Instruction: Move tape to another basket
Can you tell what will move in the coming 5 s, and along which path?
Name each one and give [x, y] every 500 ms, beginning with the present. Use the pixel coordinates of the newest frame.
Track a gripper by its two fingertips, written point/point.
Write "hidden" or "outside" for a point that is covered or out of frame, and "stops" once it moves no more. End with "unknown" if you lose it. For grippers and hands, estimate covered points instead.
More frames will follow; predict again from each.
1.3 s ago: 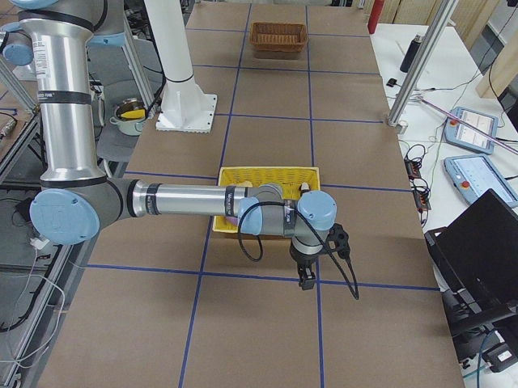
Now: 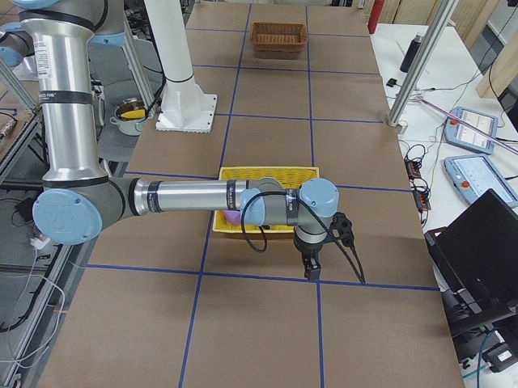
yellow tape roll: hidden hidden hidden [287, 195] [287, 195] [287, 195] [287, 195] [287, 195] [296, 180] [307, 161] [301, 123]
robot's right gripper: [300, 247]/[308, 275] [313, 227]/[326, 252] [315, 205]/[329, 229] [306, 177]/[320, 197] [290, 180]/[303, 197] [280, 189]/[292, 203] [274, 196]/[282, 206] [277, 200]/[281, 204] [292, 196]/[296, 200] [318, 162]/[321, 166] [313, 118]/[315, 122]

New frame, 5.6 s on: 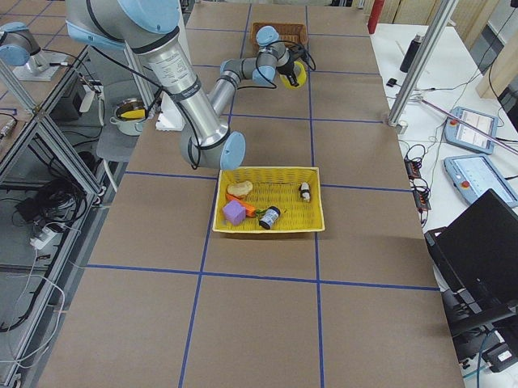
yellow tape roll: [294, 74] [288, 66] [283, 58] [278, 51] [277, 48] [277, 46] [276, 46] [276, 46] [278, 46] [279, 47] [280, 36]
robot's left gripper: outside/[303, 2] [310, 9]/[305, 10] [304, 23]/[298, 20] [298, 33]/[289, 28] [292, 38]/[282, 32] [287, 40]/[278, 34] [285, 42]/[278, 37] [284, 42]/[279, 38] [285, 43]/[280, 39] [286, 42]/[281, 39] [291, 35]/[287, 31]
robot's right gripper: [296, 82]/[297, 86] [288, 69]/[289, 72] [283, 63]/[285, 66] [281, 58]/[282, 61] [279, 55]/[281, 58] [279, 52]/[280, 55] [278, 52]/[279, 55] [276, 47]/[281, 59] [271, 45]/[277, 61] [280, 52]/[287, 68] [319, 87]/[323, 103]

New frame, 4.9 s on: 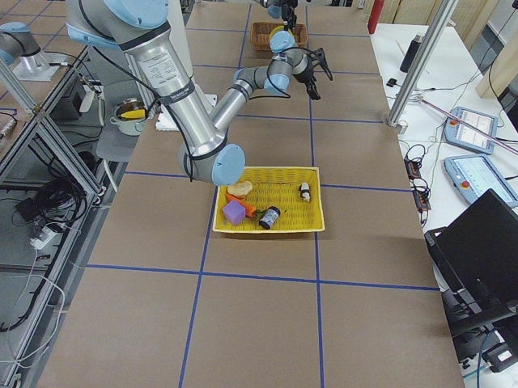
yellow tape roll: [280, 37] [283, 29] [282, 27] [281, 26] [280, 24] [284, 32] [288, 38] stops
robot's left gripper: [290, 37]/[286, 33] [291, 26]/[289, 23] [286, 18]/[285, 16] [283, 20]/[283, 18] [283, 22]/[283, 20] [282, 22]/[282, 19] [287, 15]/[286, 12] outside outside outside outside
robot's right gripper: [313, 81]/[317, 97] [335, 115]/[341, 132] [340, 141]/[349, 159] [343, 172]/[355, 193] [346, 207]/[362, 231] [346, 216]/[362, 240] [343, 219]/[359, 245] [340, 223]/[355, 249] [337, 227]/[352, 253] [330, 236]/[344, 263] [321, 245]/[334, 273]

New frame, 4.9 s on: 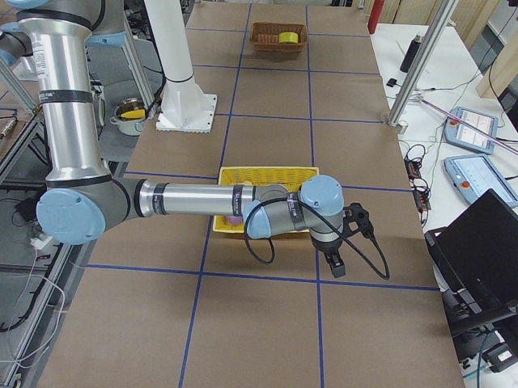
robot's right gripper: [323, 243]/[336, 271] [311, 258]/[324, 286] [294, 277]/[302, 307] [298, 265]/[303, 295] [298, 261]/[303, 291] [297, 262]/[302, 291] [297, 260]/[302, 290] stops

